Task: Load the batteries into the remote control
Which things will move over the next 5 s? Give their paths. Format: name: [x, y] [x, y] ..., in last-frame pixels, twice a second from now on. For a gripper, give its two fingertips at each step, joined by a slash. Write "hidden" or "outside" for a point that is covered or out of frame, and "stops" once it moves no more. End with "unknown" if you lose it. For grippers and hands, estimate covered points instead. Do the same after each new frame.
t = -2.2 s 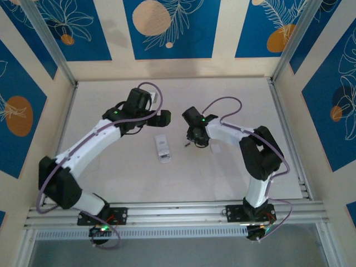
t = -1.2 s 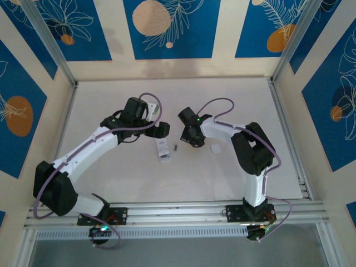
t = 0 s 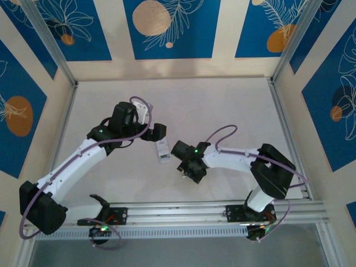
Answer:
small dark battery: [186, 176] [188, 162] [191, 139] [189, 129] [190, 128] [191, 128] [191, 129] [189, 129] [166, 139] [165, 153] [164, 154]
robot's left gripper: [147, 125]/[164, 129] [146, 128]/[163, 133] [165, 137]/[173, 148] [183, 134]/[186, 143] [185, 130]/[188, 139] [184, 125]/[188, 135] [187, 130]/[189, 133] [187, 134]/[187, 134] [162, 140]/[162, 140] [163, 157]/[163, 157] [160, 154]/[160, 154]
robot's right gripper: [184, 171]/[194, 178] [189, 177]/[190, 178] [193, 138]/[193, 138] [190, 128]/[191, 128] [192, 127]/[192, 127] [192, 131]/[192, 131] [192, 130]/[192, 131] [191, 130]/[193, 134] [202, 121]/[210, 132] [200, 124]/[210, 135] [199, 124]/[209, 135]

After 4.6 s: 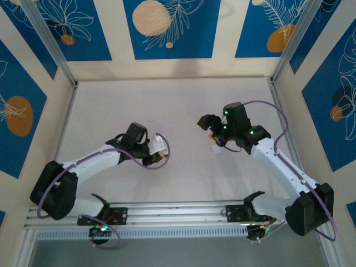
robot's left gripper: [163, 156]/[163, 156] [160, 154]/[160, 154] [164, 155]/[164, 155] [163, 158]/[163, 158] [163, 157]/[164, 158] [161, 143]/[165, 150] [148, 150]/[156, 148] [151, 153]/[159, 150] [151, 155]/[157, 153] [159, 155]/[161, 154] [160, 156]/[161, 155]
robot's right gripper: [199, 124]/[210, 135] [199, 124]/[209, 135] [199, 125]/[210, 135] [201, 125]/[211, 135] [201, 125]/[211, 135] [202, 126]/[212, 136] [198, 128]/[209, 138] [165, 136]/[174, 139] [163, 141]/[169, 141] stops

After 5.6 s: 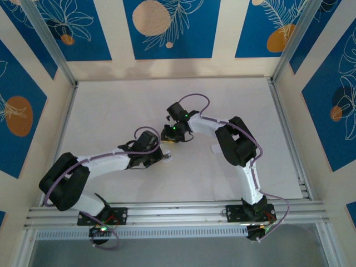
robot's left gripper: [161, 156]/[162, 156] [159, 159]/[159, 159] [160, 157]/[161, 156] [158, 151]/[163, 148] [160, 154]/[164, 152] [158, 156]/[162, 155] stops

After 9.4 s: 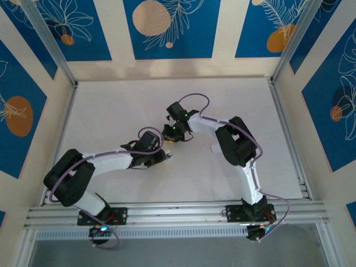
robot's left gripper: [162, 158]/[164, 158] [163, 162]/[167, 160] [160, 158]/[167, 157] [158, 157]/[165, 156] [159, 158]/[167, 157] [150, 149]/[159, 146] [137, 147]/[147, 144] [137, 151]/[147, 148] [136, 151]/[146, 148] [139, 149]/[151, 146] [150, 138]/[163, 137]
robot's right gripper: [163, 141]/[167, 141] [163, 141]/[166, 141] [164, 141]/[167, 141] [167, 144]/[171, 145] [169, 145]/[175, 146] [172, 148]/[172, 149] [169, 156]/[169, 156] [166, 155]/[167, 155] [166, 152]/[167, 152] [175, 143]/[178, 143] [213, 132]/[227, 137]

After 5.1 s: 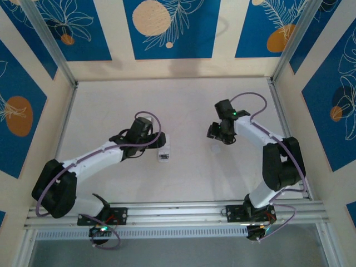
white battery cover: [216, 149] [215, 149] [207, 131] [192, 113] [190, 116] [190, 116] [188, 119] [193, 120] [198, 120] [201, 125] [198, 136]
robot's left gripper: [149, 139]/[162, 138] [148, 142]/[161, 141] [157, 130]/[170, 139] [190, 109]/[192, 133] [196, 108]/[197, 123] [195, 111]/[196, 122] [190, 114]/[189, 125] [190, 115]/[189, 126] [187, 109]/[186, 132] [159, 115]/[176, 119] [157, 136]/[174, 138]
robot's right gripper: [211, 136]/[221, 139] [210, 147]/[213, 148] [203, 134]/[204, 134] [192, 109]/[192, 110] [189, 112]/[189, 112] [190, 113]/[193, 115] [188, 120]/[194, 122] [181, 120]/[185, 121] [187, 118]/[188, 118] [198, 129]/[199, 130] [195, 138]/[196, 138]

